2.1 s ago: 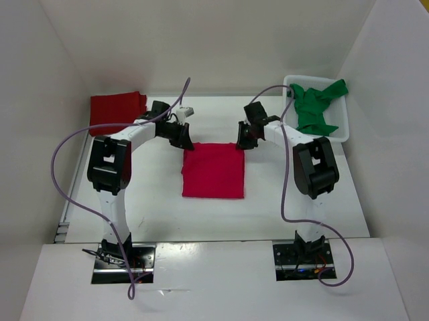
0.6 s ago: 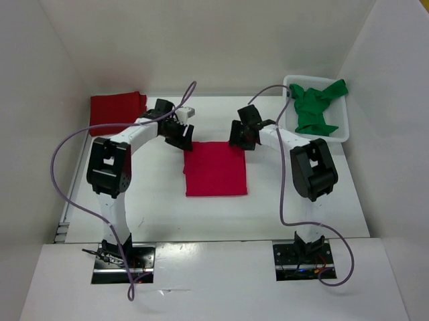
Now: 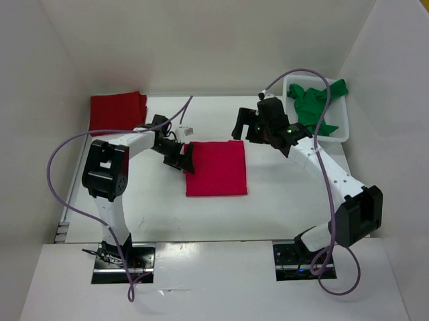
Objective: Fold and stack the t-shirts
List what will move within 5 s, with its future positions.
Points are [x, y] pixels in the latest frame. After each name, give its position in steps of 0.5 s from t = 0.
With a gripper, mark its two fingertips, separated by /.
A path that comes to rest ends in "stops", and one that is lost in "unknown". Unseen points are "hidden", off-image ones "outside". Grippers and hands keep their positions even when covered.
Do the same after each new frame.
bright red t-shirt: [215, 169] [216, 169] [223, 170] [204, 153] [151, 123] [108, 116] [105, 121] stops
robot's left gripper: [182, 169]/[194, 173] [189, 172]/[199, 173] [201, 178]/[201, 178] [184, 144]/[184, 144] [138, 109]/[138, 109] [79, 113]/[98, 120] [72, 97]/[93, 103] [151, 100]/[164, 113] [192, 174]/[197, 194] [181, 178]/[187, 199] [177, 174]/[185, 193]
robot's right gripper: [233, 134]/[255, 137] [247, 125]/[270, 127] [263, 121]/[287, 127] [277, 128]/[301, 136] [284, 127]/[308, 134] [277, 114]/[302, 121] [268, 114]/[293, 119] [274, 121]/[299, 127] [276, 134]/[302, 139] [296, 129]/[320, 137] [302, 121]/[321, 127]

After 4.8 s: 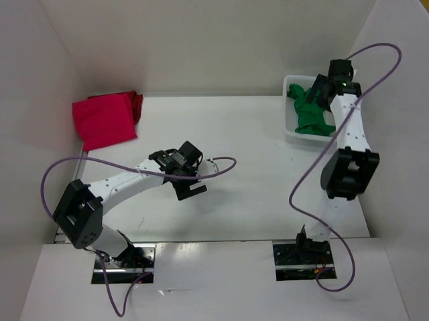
green t-shirt: [315, 108] [315, 108] [315, 106] [312, 108] [311, 109] [311, 109] [311, 109] [312, 108] [318, 86] [272, 72] [217, 157]
robot's left gripper: [180, 174]/[186, 195] [178, 176]/[185, 195] [180, 175]/[187, 194] [145, 137]/[162, 146] [103, 120]/[125, 126] [141, 157]/[156, 167] [167, 175]/[177, 188] [167, 176]/[177, 188] [166, 172]/[176, 185] [145, 155]/[161, 164] [125, 140]/[144, 149]
robot's right gripper: [312, 104]/[333, 113] [303, 125]/[319, 129] [317, 103]/[317, 103] [337, 63]/[337, 63] [312, 85]/[335, 91] [305, 94]/[326, 100] [296, 124]/[315, 129] [304, 127]/[305, 128] [327, 73]/[328, 73] [291, 19]/[293, 19] [228, 105]/[250, 102]

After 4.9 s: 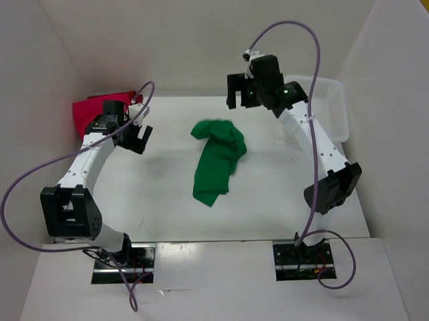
green t-shirt: [217, 157] [216, 157] [215, 159] [212, 163] [202, 178] [201, 179] [202, 179] [198, 171] [196, 118] [199, 118] [202, 152]
robot's left gripper: [125, 140]/[144, 149] [179, 164]/[187, 183] [191, 174]/[198, 188] [168, 168]/[168, 168] [134, 163]/[145, 176] [133, 188]/[142, 201] [133, 188]/[137, 192] [146, 166]/[146, 166] [107, 78]/[107, 78] [139, 157]/[139, 157] [125, 163]/[139, 173]
robot's right gripper: [228, 101]/[250, 98] [229, 141]/[250, 142] [230, 146]/[239, 148] [253, 137]/[253, 137] [260, 166]/[274, 170] [217, 164]/[232, 165] [213, 162]/[217, 162] [218, 150]/[218, 150] [279, 37]/[279, 37] [251, 158]/[251, 158] [229, 191]/[247, 191]

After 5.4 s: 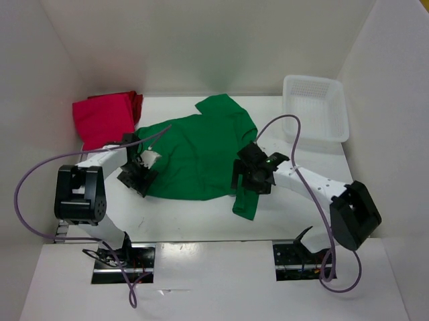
green t-shirt: [202, 154] [204, 154] [204, 149] [204, 143] [204, 141] [207, 156] [209, 159] [209, 150] [211, 164] [213, 173] [213, 173]
robot's left gripper: [131, 187]/[144, 195] [148, 187]/[148, 187] [142, 180]/[142, 180] [135, 177]/[135, 177] [134, 135]/[134, 135] [135, 200]/[135, 200] [144, 111]/[144, 111] [143, 162]/[143, 162] [133, 198]/[137, 200] [147, 172]/[148, 172] [162, 161]/[166, 162]
robot's right gripper: [234, 189]/[256, 192] [250, 193]/[268, 206] [248, 209]/[263, 217] [243, 201]/[243, 201] [276, 129]/[276, 129] [266, 187]/[266, 187] [270, 93]/[270, 93] [269, 159]/[269, 159] [265, 196]/[265, 196] stops

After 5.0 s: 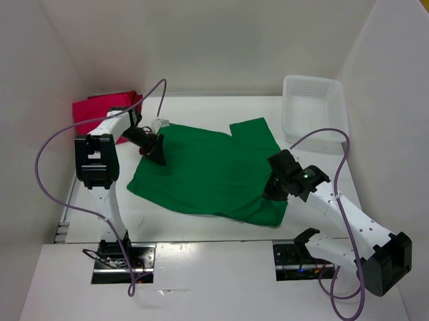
green t-shirt: [213, 173] [213, 173] [213, 172] [214, 167] [216, 160] [216, 159] [217, 159] [217, 159] [217, 159] [217, 159] [211, 166]
robot's left gripper: [162, 164]/[165, 164] [127, 194]/[134, 195] [136, 191]/[136, 191] [129, 178]/[129, 178] [132, 166]/[133, 166] [143, 137]/[149, 139] [132, 146]/[139, 151] [136, 151]/[143, 157] [142, 156]/[143, 156] [137, 152]/[137, 152] [122, 196]/[122, 196]
robot's right gripper: [264, 196]/[264, 196] [264, 196]/[264, 196] [263, 195]/[263, 195] [276, 174]/[276, 174] [273, 165]/[273, 165] [271, 167]/[271, 167] [270, 166]/[270, 166] [270, 166]/[270, 166] [270, 167]/[270, 167] [271, 166]/[271, 166] [262, 205]/[262, 205]

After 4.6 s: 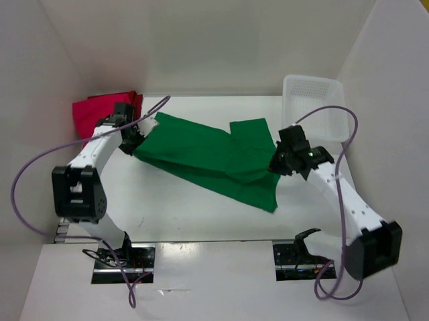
green t-shirt: [217, 159] [209, 168] [205, 178] [204, 169] [205, 168] [205, 167] [205, 167] [205, 167] [199, 171] [197, 173] [196, 173]
robot's left gripper: [131, 153]/[131, 153] [122, 197]/[122, 197] [109, 204]/[109, 204] [117, 172]/[117, 172] [129, 160]/[129, 160] [126, 147]/[135, 154] [120, 178]/[132, 185] [129, 184]/[129, 184] [120, 197]/[120, 197] [89, 180]/[107, 191] [204, 167]/[202, 189]
robot's right gripper: [269, 169]/[269, 169] [261, 206]/[261, 206] [264, 226]/[264, 226] [266, 180]/[266, 180] [268, 169]/[268, 169] [269, 160]/[282, 165] [260, 187]/[278, 201] [263, 203]/[276, 218] [268, 209]/[268, 209] [262, 197]/[276, 214] [279, 172]/[292, 191]

